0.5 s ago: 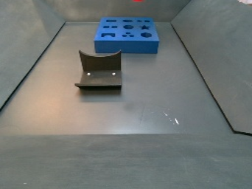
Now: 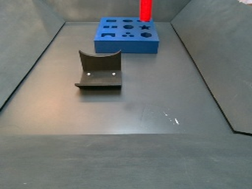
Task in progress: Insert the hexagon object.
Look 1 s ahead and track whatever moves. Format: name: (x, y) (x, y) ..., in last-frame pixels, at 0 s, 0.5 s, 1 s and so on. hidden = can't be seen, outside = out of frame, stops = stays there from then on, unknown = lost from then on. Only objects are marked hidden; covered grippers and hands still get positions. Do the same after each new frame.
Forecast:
red hexagonal peg: (146, 10) (148, 14) (149, 17)

